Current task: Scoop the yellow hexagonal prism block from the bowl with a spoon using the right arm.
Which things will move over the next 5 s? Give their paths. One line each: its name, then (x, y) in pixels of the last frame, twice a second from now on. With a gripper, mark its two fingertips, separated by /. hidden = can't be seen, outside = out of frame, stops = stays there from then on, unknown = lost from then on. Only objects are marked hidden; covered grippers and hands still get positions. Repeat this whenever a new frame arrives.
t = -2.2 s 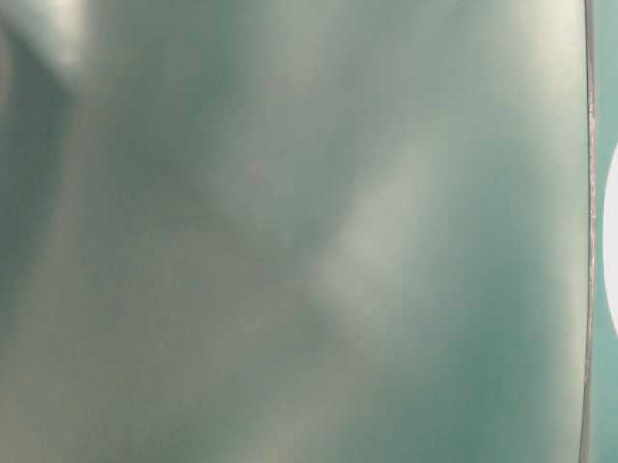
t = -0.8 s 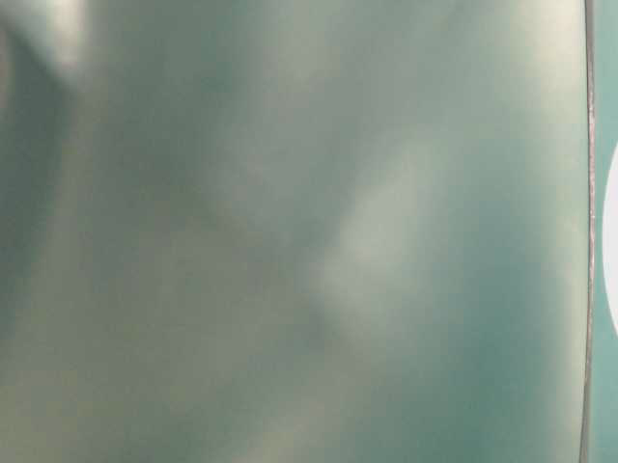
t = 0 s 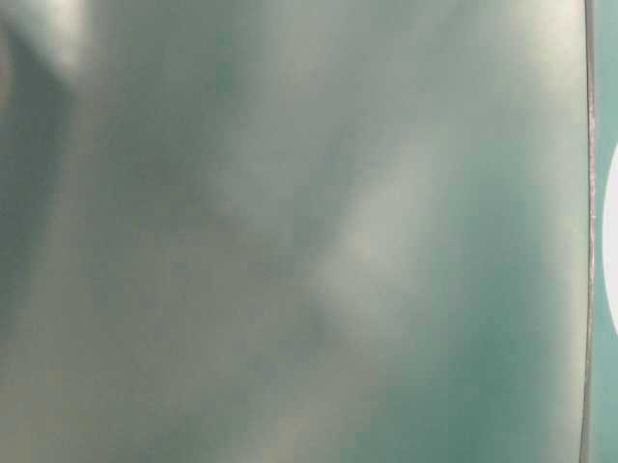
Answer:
red plastic spoon: hidden hidden hidden hidden hidden hidden (575, 43) (554, 82) (530, 130) (572, 113) (594, 98)
robot's right gripper: outside outside outside outside outside outside outside (434, 30)/(461, 35) (462, 84)/(485, 84) (515, 96)/(528, 88) (559, 92)/(563, 84)

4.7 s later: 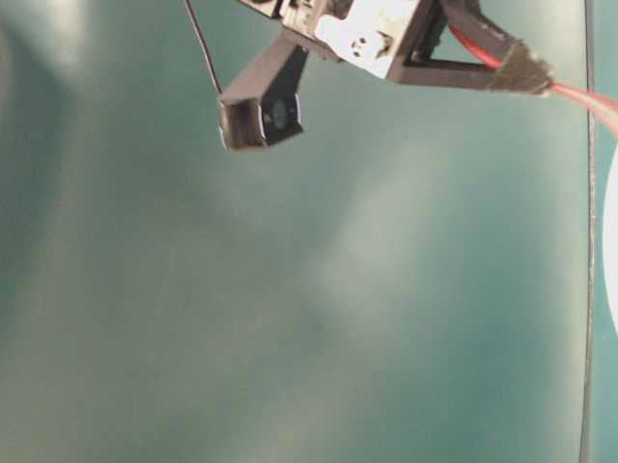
red plastic spoon: (584, 101) (601, 96) (579, 96) (578, 120) (592, 170) (536, 229) (524, 117) hidden hidden hidden hidden
robot's right gripper: (536, 90)/(544, 83) (574, 90)/(574, 81) (616, 96)/(607, 87) outside outside (522, 202)/(519, 191) (454, 36)/(460, 42) outside outside outside outside

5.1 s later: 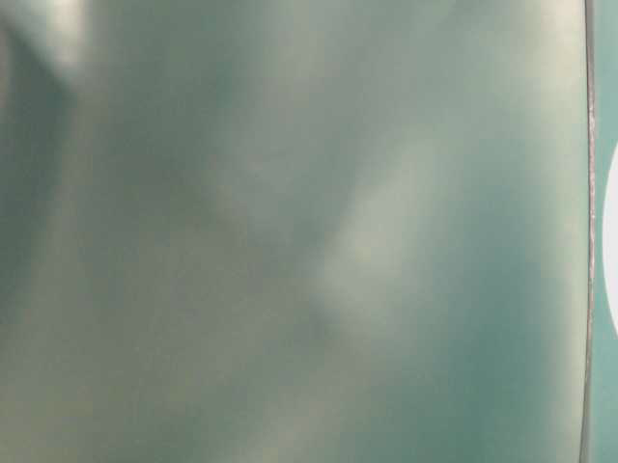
red plastic spoon: hidden hidden hidden hidden hidden hidden hidden hidden (616, 41) (559, 43) (562, 101)
robot's right gripper: outside outside outside outside outside outside outside outside outside outside (479, 56)/(492, 66)

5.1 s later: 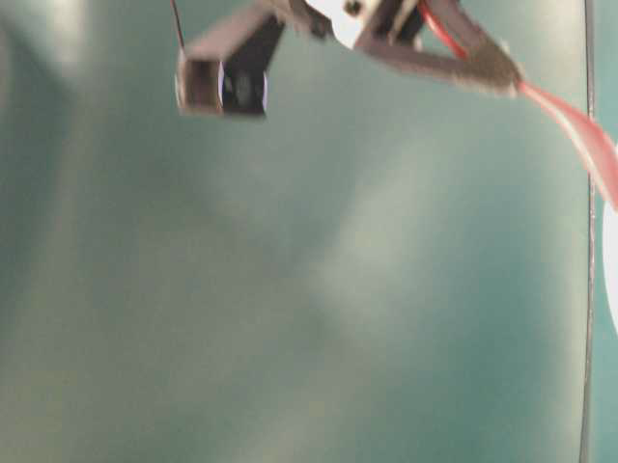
red plastic spoon: (568, 119) (598, 127) (568, 100) (587, 120) (586, 146) (577, 171) (573, 194) (595, 222) (584, 244) (499, 235) (443, 192)
yellow hexagonal prism block: hidden hidden hidden hidden hidden hidden hidden hidden (602, 333) (504, 298) (440, 252)
robot's right gripper: (497, 82)/(507, 90) (550, 119)/(548, 122) (616, 118)/(604, 123) outside outside outside/(606, 226) (616, 242)/(600, 233) (605, 241)/(589, 233) (561, 224)/(550, 216) (458, 202)/(457, 195) (408, 139)/(414, 138)

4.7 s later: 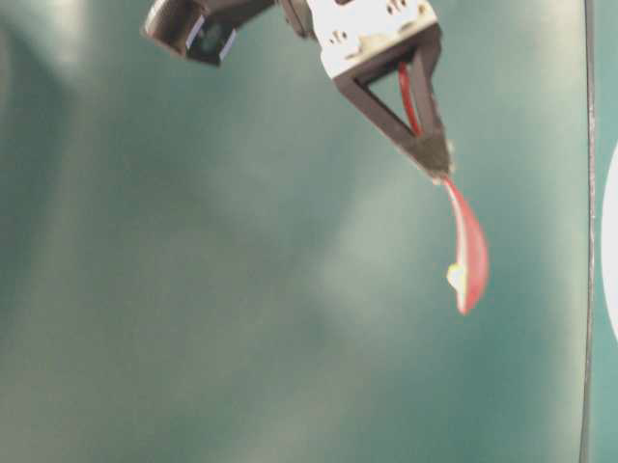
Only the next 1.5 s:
red plastic spoon: (461, 220) (431, 173) (426, 167) (426, 167)
yellow hexagonal prism block: (460, 277) (428, 236) (422, 230) (422, 230)
robot's right gripper: (432, 172)/(435, 168) (401, 124)/(408, 125) (394, 117)/(402, 118) (395, 116)/(402, 118)

